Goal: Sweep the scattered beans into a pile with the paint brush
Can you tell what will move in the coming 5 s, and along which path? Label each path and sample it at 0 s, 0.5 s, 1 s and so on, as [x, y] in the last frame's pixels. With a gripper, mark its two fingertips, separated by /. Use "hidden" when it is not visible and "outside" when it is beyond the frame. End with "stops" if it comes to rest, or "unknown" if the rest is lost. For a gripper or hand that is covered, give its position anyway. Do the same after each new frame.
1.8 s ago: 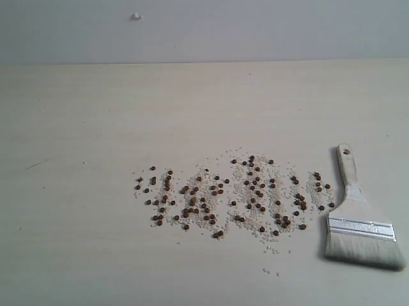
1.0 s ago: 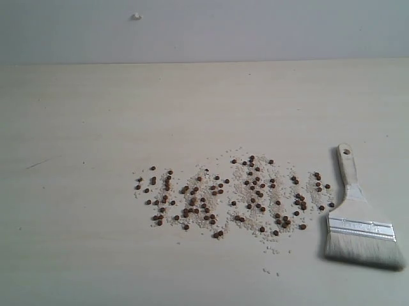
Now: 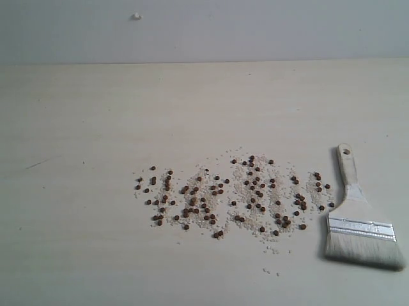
robot's right gripper: outside outside outside outside outside outside [368, 147]/[397, 150] [346, 165]/[375, 168] [339, 182]/[373, 186] stops

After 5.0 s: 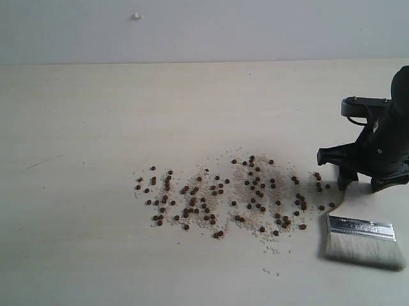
wooden-handled paint brush: [360, 217] [360, 217] [363, 216] [366, 216] [357, 199] [339, 170] [300, 138] [257, 118] [283, 118] [304, 88] [310, 72]
robot's right gripper: [339, 183]/[373, 186] [338, 187]/[372, 191] [344, 187]/[363, 190] [342, 185]/[360, 186] [345, 170]/[363, 169] [312, 136]/[328, 134] [275, 101]/[288, 99] [242, 81]/[251, 80] [270, 83]/[284, 83] [301, 47]/[317, 50] [303, 32]/[319, 36]

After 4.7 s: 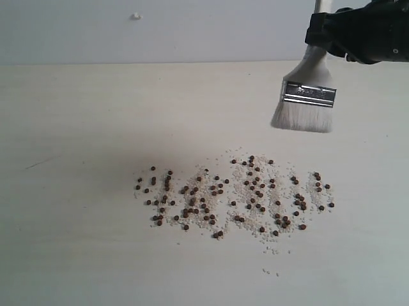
wooden-handled paint brush: [311, 75] [309, 69] [276, 76] [259, 89] [249, 85] [233, 78] [222, 78] [221, 78] [213, 78] [197, 78] [184, 78]
robot's left gripper: outside outside [46, 111]/[46, 111] [60, 102]/[60, 102] [91, 123]/[91, 123] [93, 121]/[93, 121] [102, 98]/[102, 98] [169, 112]/[169, 112] [166, 105]/[183, 112] [165, 92]/[183, 100] [172, 109]/[194, 121]
robot's right gripper: [304, 35]/[320, 39] [304, 29]/[320, 34] [245, 38]/[262, 39] [245, 60]/[262, 63] [241, 48]/[259, 49] [216, 42]/[236, 43] [212, 37]/[233, 38] [207, 39]/[227, 41] [196, 43]/[217, 44] [182, 33]/[203, 34] [175, 40]/[196, 41]

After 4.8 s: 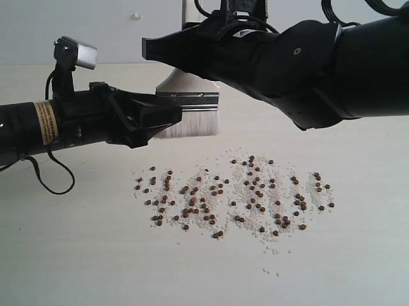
wooden-handled paint brush: [187, 78] [179, 78] [171, 78] [169, 78] [167, 78] [168, 79] [156, 74] [154, 82] [164, 97] [163, 89] [163, 85]
robot's left gripper: [178, 103]/[199, 114] [169, 102]/[192, 113] [171, 101]/[193, 112] [169, 93]/[192, 102] [180, 97]/[186, 100] [181, 98]/[187, 102] [167, 99]/[173, 102] [169, 92]/[172, 95] [176, 113]/[178, 117] [176, 110]/[178, 114] [175, 105]/[178, 110]
robot's right gripper: [176, 40]/[196, 41] [172, 41]/[193, 41] [159, 38]/[179, 40] [158, 38]/[179, 40] [158, 38]/[179, 40] [150, 38]/[186, 40] outside [394, 6]/[394, 6] [356, 67]/[356, 67] [269, 89]/[269, 89] [251, 66]/[251, 66]

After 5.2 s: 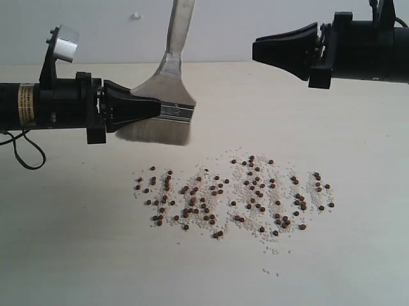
wooden-handled paint brush: [163, 83] [163, 83] [164, 83] [163, 82] [163, 80] [160, 78] [161, 79] [161, 78] [160, 78] [161, 90] [163, 95]
robot's left gripper: [175, 104]/[177, 109] [175, 103]/[177, 107] [175, 104]/[177, 109] [175, 104]/[177, 109] [175, 102]/[177, 107] [175, 102]/[177, 107] [175, 103]/[177, 108] [175, 102]/[177, 107] [175, 102]/[177, 106] [176, 115]/[178, 121] [176, 118]/[177, 124]
robot's right gripper: [248, 52]/[251, 49] [219, 46]/[222, 45] [218, 24]/[218, 24] outside outside outside outside [333, 16]/[334, 16] [264, 52]/[264, 52] [204, 46]/[213, 33] [175, 58]/[186, 38]

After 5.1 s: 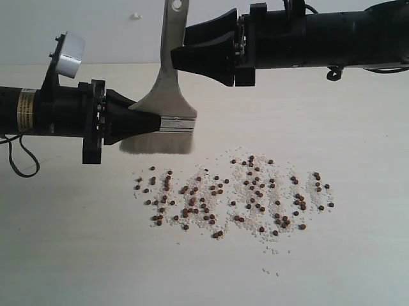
wooden-handled paint brush: [163, 96] [163, 96] [163, 95] [163, 93] [178, 90] [240, 78] [285, 103] [295, 123] [305, 122] [322, 134] [332, 168]
robot's left gripper: [176, 118]/[177, 124] [176, 117]/[177, 124] [176, 117]/[177, 124] [176, 115]/[177, 122] [173, 95]/[181, 122] [162, 95]/[164, 100] [123, 95]/[124, 95] outside outside stops
robot's right gripper: [169, 60]/[180, 40] [133, 39]/[145, 18] [135, 39]/[142, 26] [136, 36]/[138, 30] [141, 37]/[143, 33] outside [297, 18]/[302, 18] [277, 41]/[281, 42] [279, 44]/[286, 44] [317, 64]/[324, 62] [320, 84]/[327, 81]

